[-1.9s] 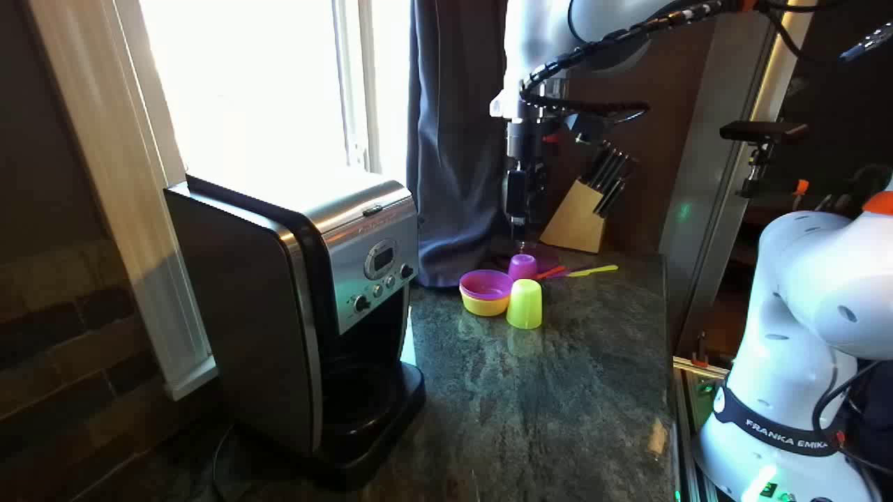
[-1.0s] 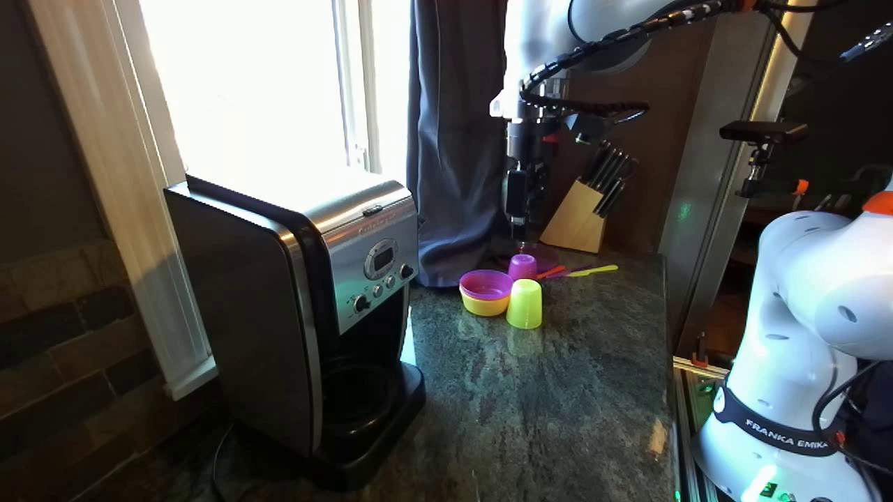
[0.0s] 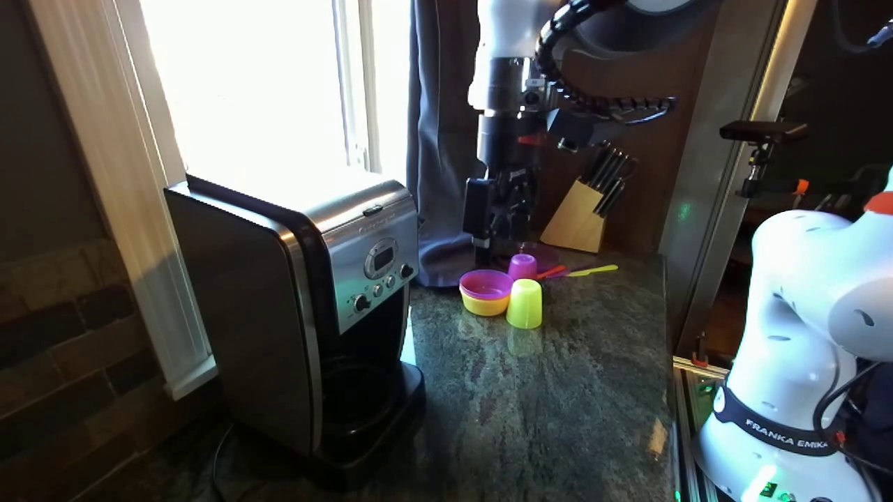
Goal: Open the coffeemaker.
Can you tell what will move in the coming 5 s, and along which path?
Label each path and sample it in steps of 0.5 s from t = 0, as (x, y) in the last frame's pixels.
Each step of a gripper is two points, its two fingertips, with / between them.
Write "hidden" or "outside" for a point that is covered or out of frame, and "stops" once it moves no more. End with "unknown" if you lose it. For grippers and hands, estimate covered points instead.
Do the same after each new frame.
coffeemaker lid: (297, 198) (297, 198) (297, 198) (297, 198) (297, 198) (297, 198) (297, 198) (297, 196) (293, 187) (283, 170) (267, 145)
gripper: (514, 242)/(485, 264) (499, 236)/(450, 264) (499, 219)/(446, 247) (397, 182)/(370, 191) (356, 182)/(355, 182) (367, 218)/(366, 218) (379, 238)/(378, 238) (381, 235)/(380, 235) (381, 209)/(381, 209) (381, 186)/(380, 186) (366, 128)/(366, 128)

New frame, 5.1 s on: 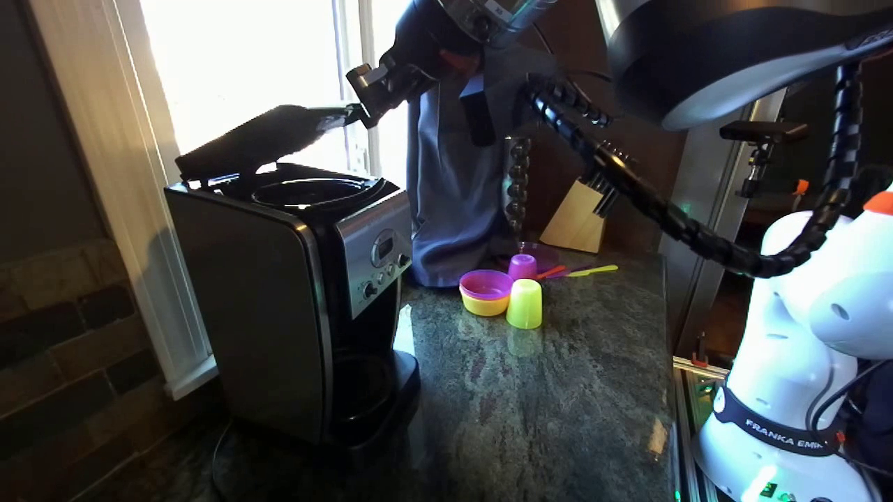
coffeemaker lid: (265, 142) (259, 118) (251, 97) stops
gripper: (363, 121)/(363, 121) (345, 80)/(344, 80) (326, 49)/(325, 49) (316, 20)/(316, 20) outside (296, 12)/(296, 12) outside outside (420, 22)/(419, 22) (422, 46)/(422, 46) (418, 51)/(417, 51)

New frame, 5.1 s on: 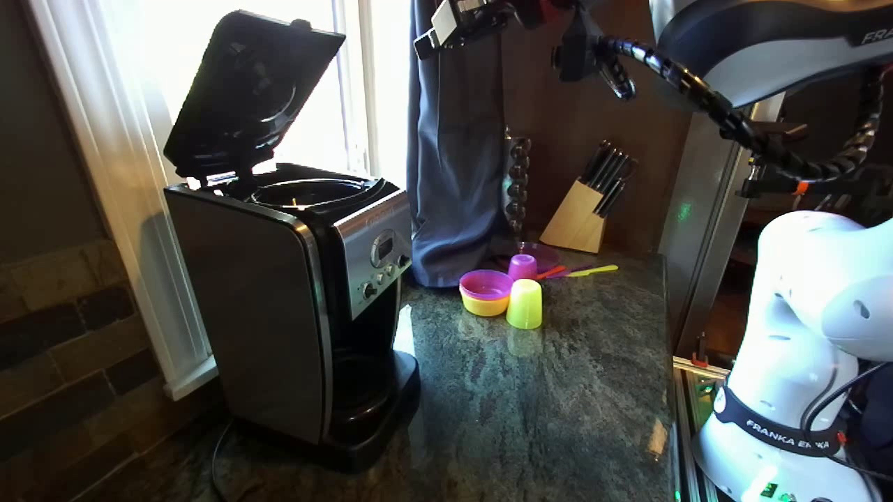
coffeemaker lid: (251, 93) (251, 93) (243, 88) (235, 81) (229, 78) (225, 77) (224, 76) (219, 74) (211, 72) (205, 72) (227, 81)
gripper: (415, 56)/(414, 56) (370, 76)/(370, 76) (340, 63)/(340, 63) (318, 46)/(318, 46) (302, 28)/(302, 28) (292, 24)/(292, 24) (285, 31)/(284, 31) (280, 34)/(280, 34) (261, 30)/(260, 30) (248, 34)/(247, 33) (269, 79)/(269, 79)

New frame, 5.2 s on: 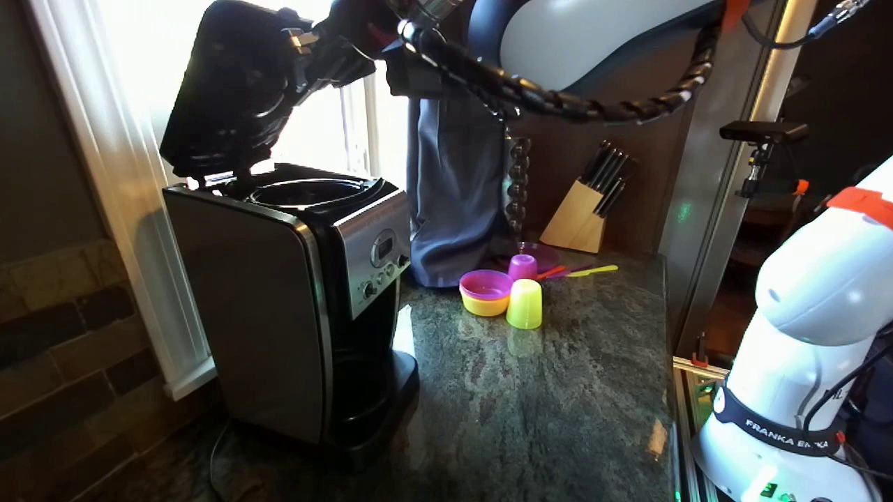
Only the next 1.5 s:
gripper: (291, 105)/(290, 105) (349, 113)/(348, 113) (396, 85)/(385, 83) (456, 21)/(427, 5)

